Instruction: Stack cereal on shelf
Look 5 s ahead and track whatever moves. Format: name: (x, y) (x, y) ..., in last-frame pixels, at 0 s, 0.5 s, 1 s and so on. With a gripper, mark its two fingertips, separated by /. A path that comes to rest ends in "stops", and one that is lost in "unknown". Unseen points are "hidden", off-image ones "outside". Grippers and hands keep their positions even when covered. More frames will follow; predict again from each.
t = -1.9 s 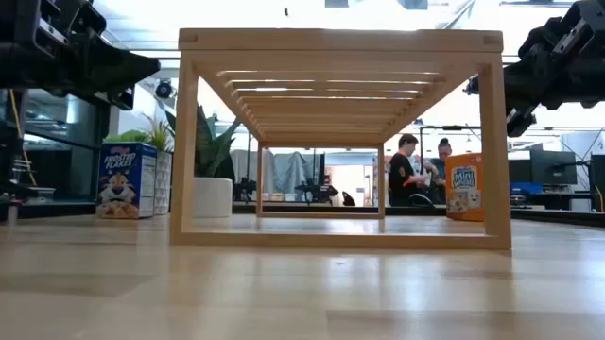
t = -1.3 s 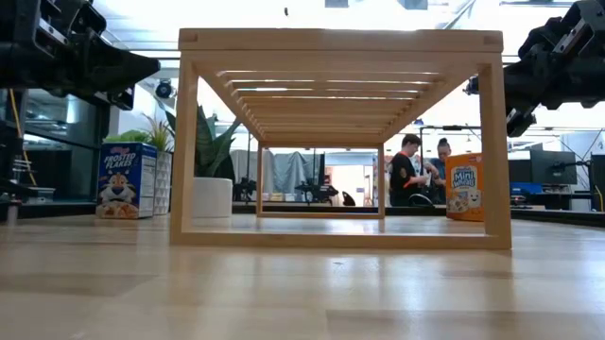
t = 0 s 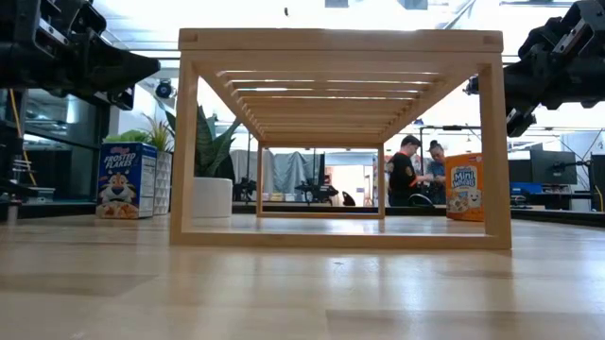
robot's left gripper: (159, 68)/(159, 67) (159, 68)/(159, 67) (159, 68)/(159, 67) (159, 67)/(159, 67) (159, 68)/(159, 67) (159, 68)/(159, 67) (159, 68)/(159, 67) (159, 67)/(159, 67) (159, 67)/(159, 67) (159, 67)/(159, 67) outside

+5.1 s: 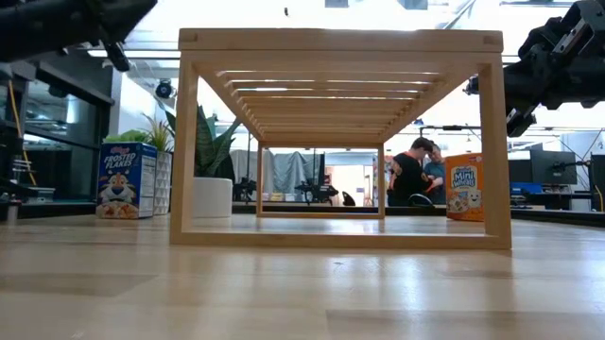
robot's left gripper: outside (159, 91)/(163, 87) (154, 123)/(143, 126) (154, 133)/(143, 138) (148, 130)/(133, 135) (144, 128)/(129, 137) (148, 139)/(133, 147) (143, 143)/(130, 150) (142, 150)/(131, 155) (132, 152)/(119, 156) (142, 140)/(130, 144)

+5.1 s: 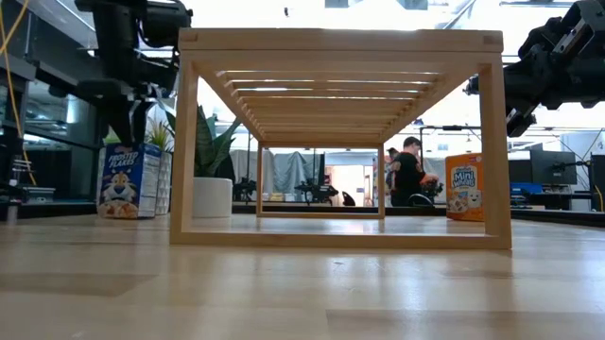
blue Frosted Flakes box: (130, 180) (129, 180) (129, 180) (129, 180) (129, 180) (128, 180) (127, 179) (119, 140) (210, 42) (275, 24) hidden
robot's left gripper: (141, 140)/(131, 144) (141, 140)/(132, 144) (143, 139)/(130, 144) (143, 137)/(133, 144) (146, 143)/(130, 146) (144, 161)/(123, 166) (139, 164)/(123, 168) (124, 138)/(115, 138) (195, 29)/(196, 13) (281, 15)/outside (265, 64)/(277, 57)

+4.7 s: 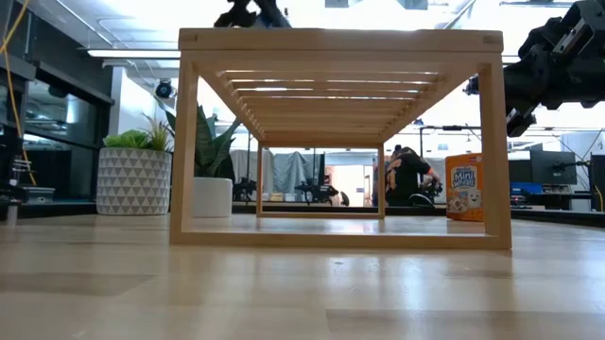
robot's left gripper: (269, 42)/(279, 34) (262, 73)/(273, 68) (256, 78)/(267, 73) (256, 79)/(269, 73) (260, 77)/(276, 70) (269, 59)/(282, 49) (233, 31)/(244, 28) (218, 78)/(218, 78) (245, 92)/(245, 92) (256, 103)/(256, 103) (259, 101)/(259, 101)

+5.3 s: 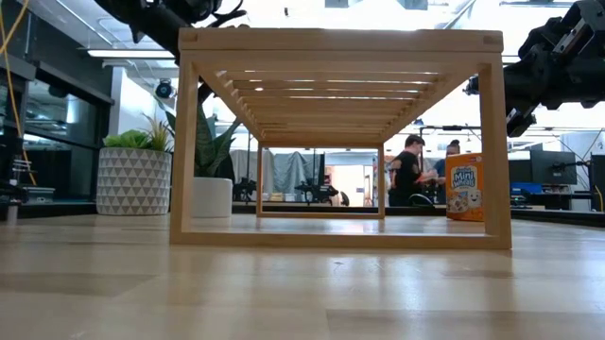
robot's left gripper: (260, 100)/(260, 100) (247, 76)/(247, 76) (223, 34)/(223, 34) (222, 33)/(222, 33) (222, 34)/(222, 34) (222, 36)/(222, 36) stops
robot's right gripper: (471, 86)/(471, 86) (471, 86)/(471, 86) (473, 85)/(473, 85) (479, 21)/(479, 21) outside outside/(420, 24) outside outside outside outside outside

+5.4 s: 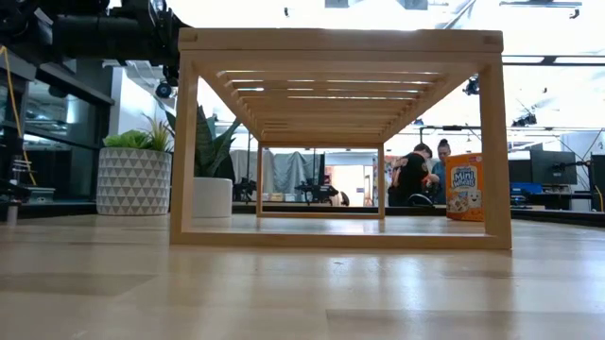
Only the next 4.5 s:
robot's right gripper: outside outside outside outside outside (352, 45)/(362, 52) (335, 64)/(345, 70) (332, 65)/(342, 71) (335, 68)/(345, 73) (340, 68)/(350, 72)

